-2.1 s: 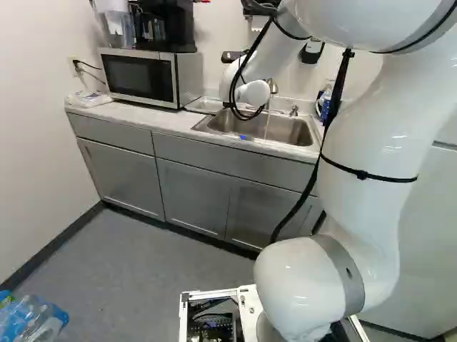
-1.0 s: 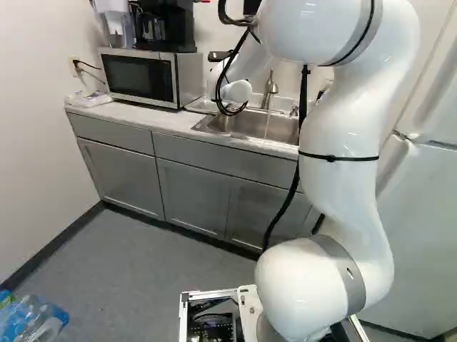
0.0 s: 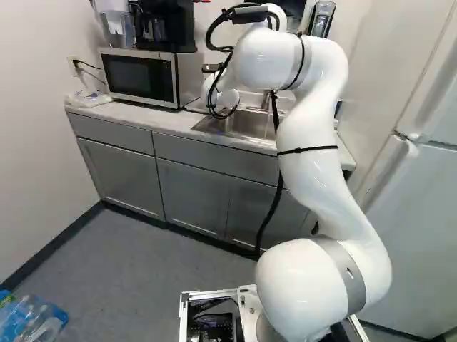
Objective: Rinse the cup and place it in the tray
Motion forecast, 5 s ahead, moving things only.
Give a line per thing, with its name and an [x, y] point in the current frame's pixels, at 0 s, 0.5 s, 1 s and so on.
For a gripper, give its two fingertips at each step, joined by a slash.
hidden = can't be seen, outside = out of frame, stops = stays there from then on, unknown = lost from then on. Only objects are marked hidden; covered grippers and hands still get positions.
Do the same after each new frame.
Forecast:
black robot gripper: [204, 91]/[218, 93] [204, 93]/[218, 95] [202, 93]/[220, 96] [199, 91]/[224, 95] [198, 88]/[226, 92] [198, 83]/[226, 86] [198, 77]/[227, 81] [202, 72]/[231, 76] [206, 67]/[236, 71] [211, 62]/[240, 66] [220, 62]/[249, 66]

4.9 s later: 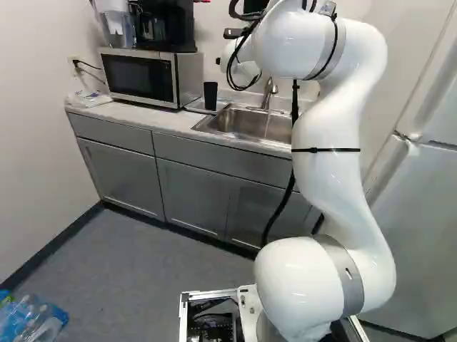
black robot gripper: [218, 62]/[247, 66] [227, 63]/[255, 66] [236, 59]/[265, 62] [242, 58]/[271, 61] [244, 61]/[272, 65] [243, 65]/[272, 68] [244, 68]/[273, 72] [244, 70]/[273, 73] stops

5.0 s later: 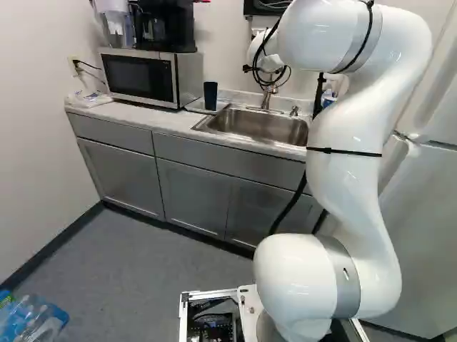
dark blue cup: [211, 96] [211, 96] [211, 96] [211, 96] [211, 96] [211, 96] [211, 96] [211, 96] [214, 96] [222, 95] [213, 94]
black robot gripper: [246, 72]/[276, 76] [248, 73]/[279, 78] [256, 77]/[286, 85] [259, 90]/[291, 95] [262, 104]/[294, 108] [263, 108]/[294, 112] stops

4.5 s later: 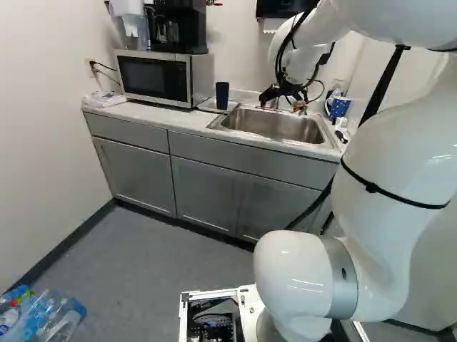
dark blue cup: [222, 95] [213, 94] [204, 93] [192, 92] stops
metal faucet handle: hidden hidden [254, 75] [239, 73] stops
black robot gripper: [263, 108]/[294, 112] [263, 108]/[294, 112] [263, 108]/[294, 112] [263, 108]/[294, 112] [263, 108]/[294, 112] [261, 109]/[293, 113] [259, 112]/[291, 116] [255, 119]/[287, 124] [248, 128]/[282, 135] [242, 138]/[277, 146] [237, 147]/[275, 154]

